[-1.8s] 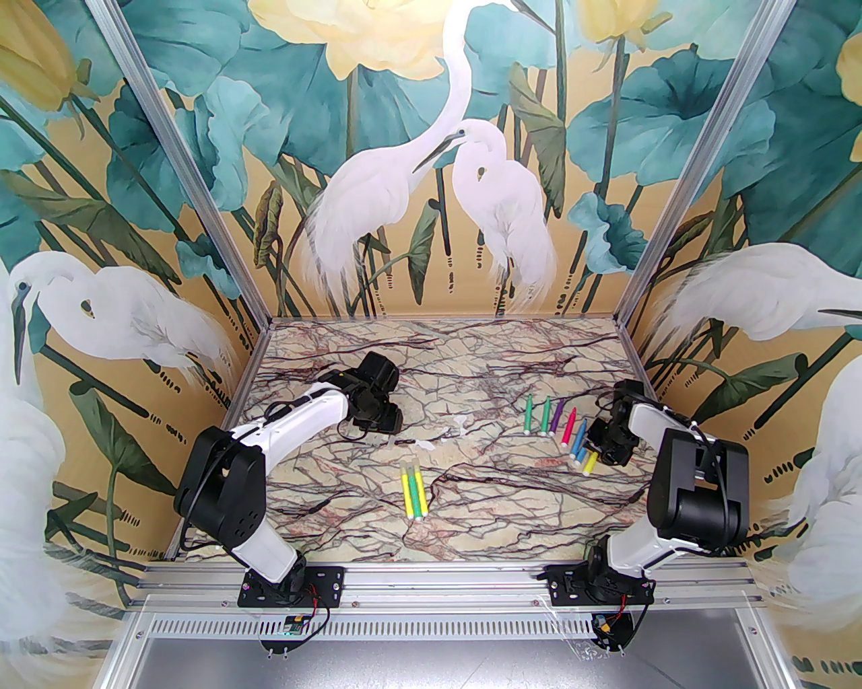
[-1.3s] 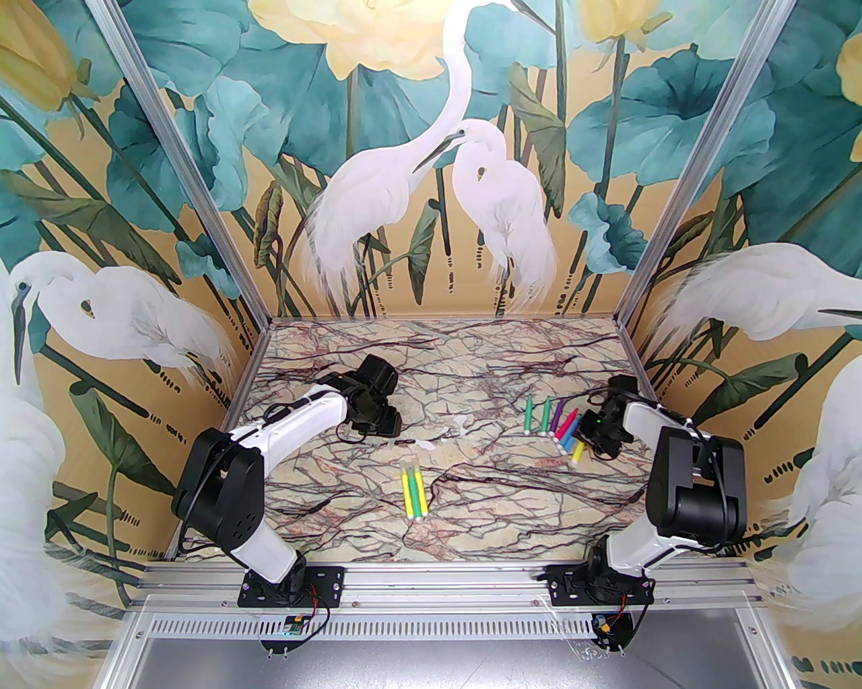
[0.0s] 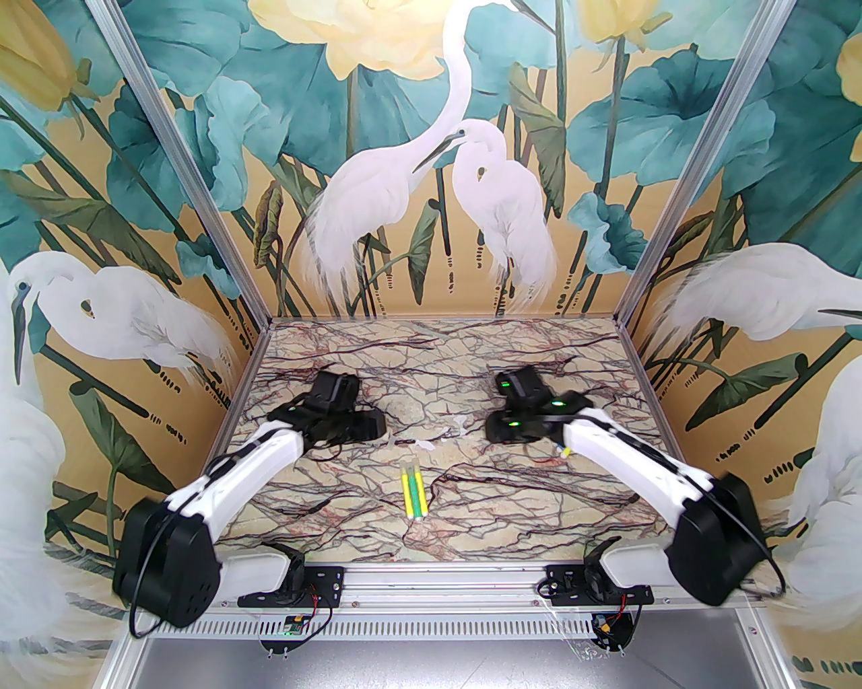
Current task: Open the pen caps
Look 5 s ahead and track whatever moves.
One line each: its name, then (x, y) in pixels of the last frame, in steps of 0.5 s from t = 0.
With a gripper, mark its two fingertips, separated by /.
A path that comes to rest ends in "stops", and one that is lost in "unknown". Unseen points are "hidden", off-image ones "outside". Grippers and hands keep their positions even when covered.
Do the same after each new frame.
yellow highlighter pen: (420, 490) (420, 490) (420, 490) (420, 490) (420, 490) (427, 489) (429, 487) (434, 481) (424, 462) (418, 456) (415, 455)
clear pen cap: (416, 466) (416, 466) hidden hidden hidden hidden hidden hidden (411, 433) stops
left gripper: (384, 433)/(384, 418) (374, 433)/(370, 418) (374, 432)/(370, 417) (373, 432)/(369, 417) (373, 432)/(369, 417) (373, 432)/(369, 417) (373, 432)/(369, 417) (383, 430)/(379, 415) (397, 426)/(394, 413) (404, 428)/(402, 417) (408, 430)/(407, 421)
right gripper: (488, 423)/(490, 437) (426, 452)/(435, 462) (412, 472)/(424, 478) (414, 489)/(427, 487) (416, 495)/(430, 492) (422, 495)/(433, 491) (425, 494)/(435, 490) (430, 488)/(439, 484) (421, 472)/(431, 468) (415, 466)/(425, 462) (412, 464)/(421, 460)

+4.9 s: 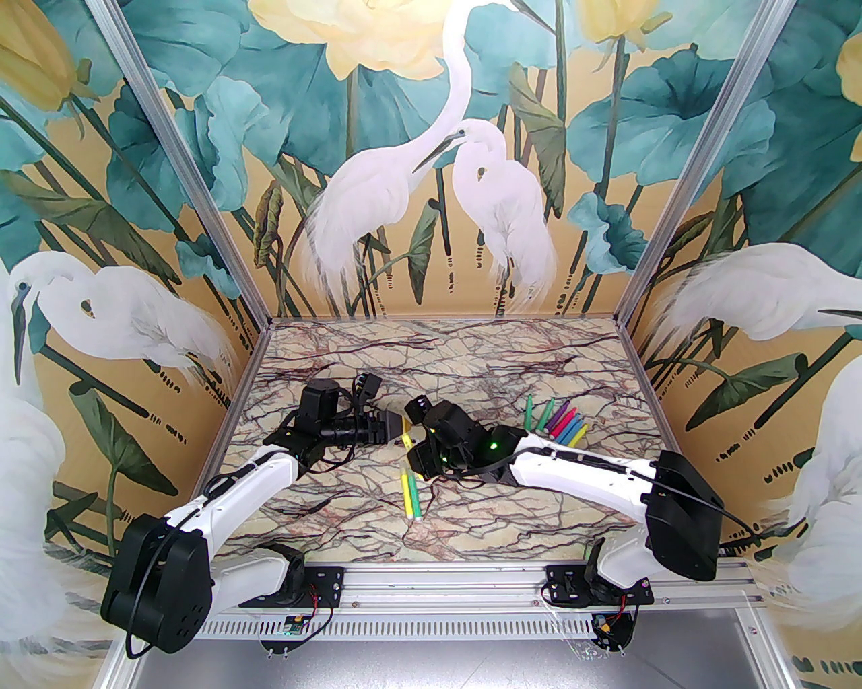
yellow highlighter pen: (415, 455) (413, 454) (412, 454) (411, 453) (412, 452) (412, 453) (424, 466) (458, 449) (516, 439) (566, 447) (576, 452)
clear pen cap: (405, 432) (404, 431) (402, 431) (401, 430) (401, 429) (400, 428) (395, 418) (394, 419) (405, 433) (404, 439) hidden
left gripper: (408, 431)/(407, 421) (408, 430)/(406, 421) (407, 429)/(406, 421) (407, 428)/(406, 421) (407, 426)/(407, 421) (406, 424)/(406, 420) (399, 415)/(398, 411) (397, 417)/(397, 413) (407, 432)/(407, 428) (405, 439)/(407, 435) (404, 441)/(406, 437)
right gripper: (412, 464)/(422, 460) (410, 463)/(420, 459) (408, 462)/(417, 458) (407, 461)/(416, 457) (408, 460)/(417, 456) (408, 460)/(418, 456) (418, 471)/(427, 466) (451, 451)/(461, 448) (510, 437)/(520, 437) (560, 443)/(570, 445) (571, 448)/(580, 452)

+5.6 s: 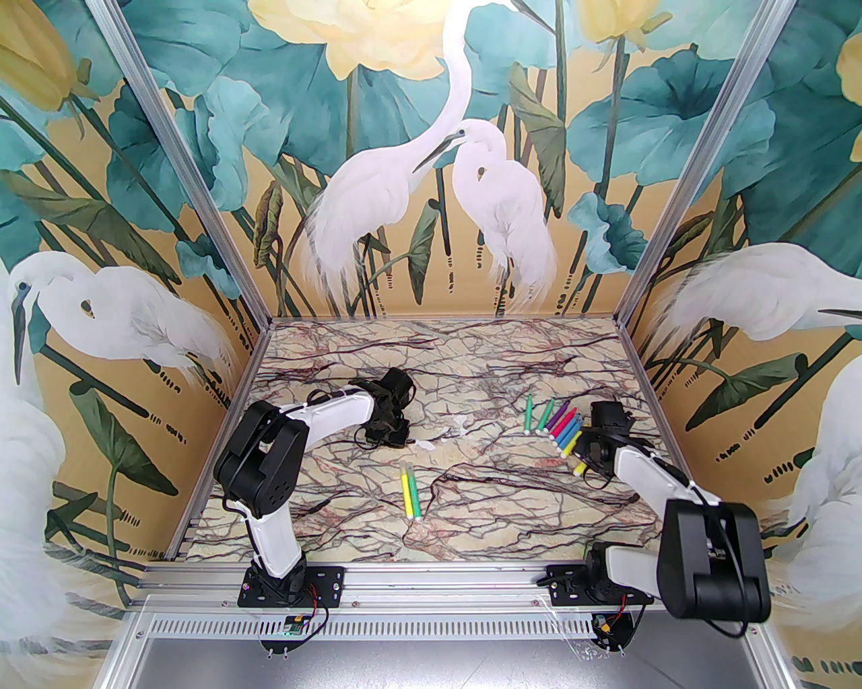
left gripper: (401, 443)/(404, 440) (399, 445)/(407, 437) (399, 447)/(408, 436) (405, 441)/(410, 429) (401, 436)/(404, 421) (380, 439)/(377, 423) stops
right gripper: (585, 453)/(593, 459) (580, 451)/(590, 456) (578, 447)/(590, 456) (570, 436)/(582, 447) (536, 421)/(544, 433) (465, 423)/(470, 436) (411, 471)/(423, 478) (410, 484)/(423, 487) (409, 498)/(423, 495) (414, 496)/(426, 493) (418, 495)/(429, 491)

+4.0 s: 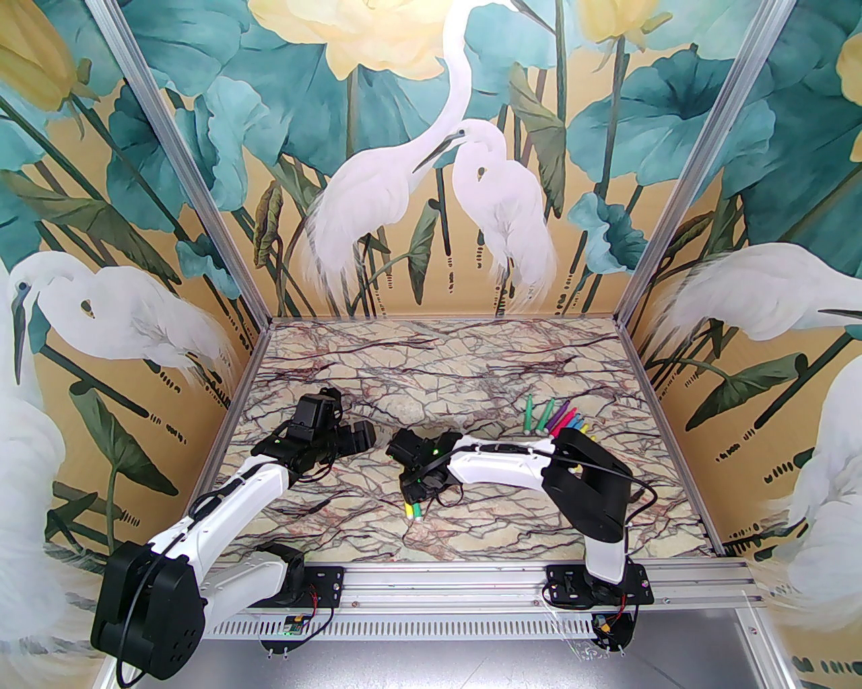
green highlighter pen: (414, 492) (418, 491) (422, 489) (428, 483) (431, 466) (427, 458) (423, 456) (423, 455) (424, 453) stops
left gripper: (376, 441)/(373, 425) (378, 440)/(375, 424) (381, 439)/(377, 422) (387, 436)/(382, 420) (405, 430)/(401, 417) (419, 433)/(418, 421) (418, 429)/(416, 418) (419, 425)/(418, 420) stops
right gripper: (409, 498)/(423, 495) (414, 496)/(426, 493) (418, 495)/(429, 491) (424, 490)/(433, 486) (427, 474)/(436, 470) (423, 466)/(432, 462) (419, 463)/(428, 459) (419, 462)/(428, 458) (420, 460)/(430, 456) stops

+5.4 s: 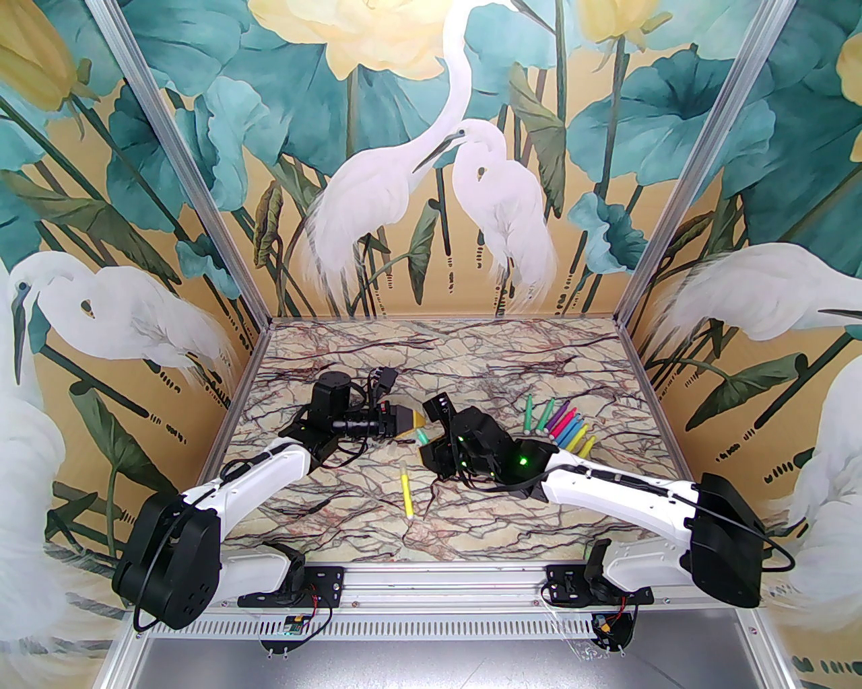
green highlighter pen: (432, 451) (441, 459) (450, 467) (465, 469) (507, 451) (546, 451) (574, 462) (591, 470) stops
clear pen cap: (416, 428) (412, 418) (408, 408) (404, 401) (404, 413) (407, 432) hidden hidden hidden hidden hidden
left gripper: (422, 421)/(420, 417) (417, 413)/(415, 409) (412, 404)/(411, 400) (407, 399)/(406, 395) (405, 410)/(405, 406) (408, 432)/(410, 428) (408, 441)/(410, 437) (408, 447)/(410, 443) (405, 449)/(408, 445) (405, 449)/(411, 441) (405, 449)/(413, 437)
right gripper: (428, 458)/(438, 452) (436, 465)/(446, 459) (445, 472)/(454, 467) (459, 473)/(469, 468) (500, 454)/(510, 450) (541, 450)/(550, 451) (570, 459)/(578, 462) (587, 465)/(595, 470) stops

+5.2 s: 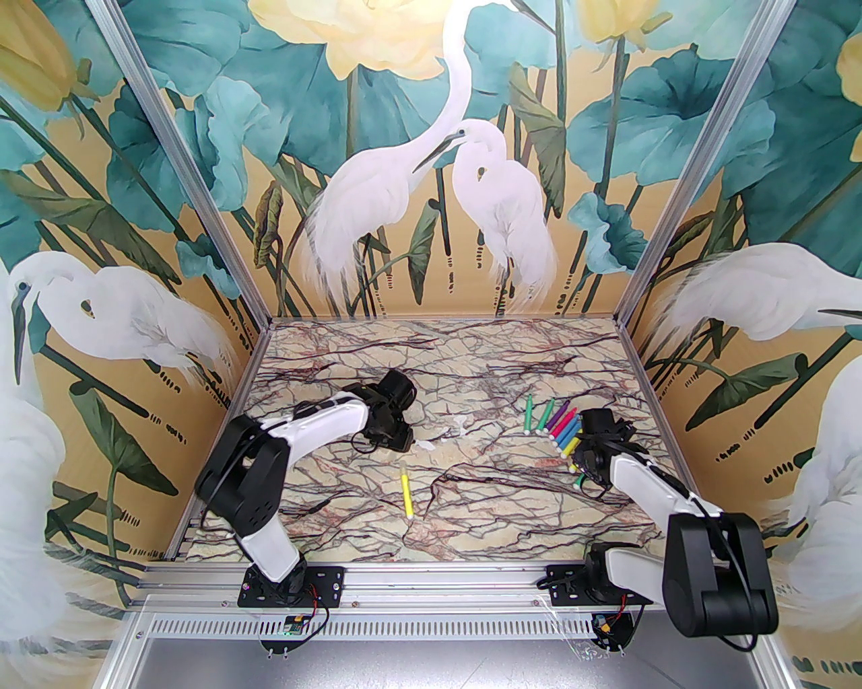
yellow highlighter pen: (407, 492) (407, 492) (407, 492) (407, 492) (407, 492) (407, 492) (407, 491) (407, 490) (409, 486) (419, 467) (418, 458)
left gripper: (405, 449)/(414, 436) (391, 442)/(394, 427) (376, 434)/(375, 418) (363, 431)/(359, 415) (352, 434)/(346, 418) (348, 436)/(341, 420) (349, 436)/(342, 421) (350, 436)/(343, 421) (355, 433)/(347, 417) (365, 426)/(357, 410) (376, 416)/(370, 404)
right gripper: (580, 460)/(594, 470) (528, 449)/(540, 460) (476, 439)/(485, 451) (434, 445)/(443, 455) (408, 478)/(420, 480) (399, 493)/(411, 490) (401, 495)/(412, 491) (403, 498)/(412, 492) (406, 494)/(415, 489) (415, 477)/(425, 473) (416, 467)/(426, 463)

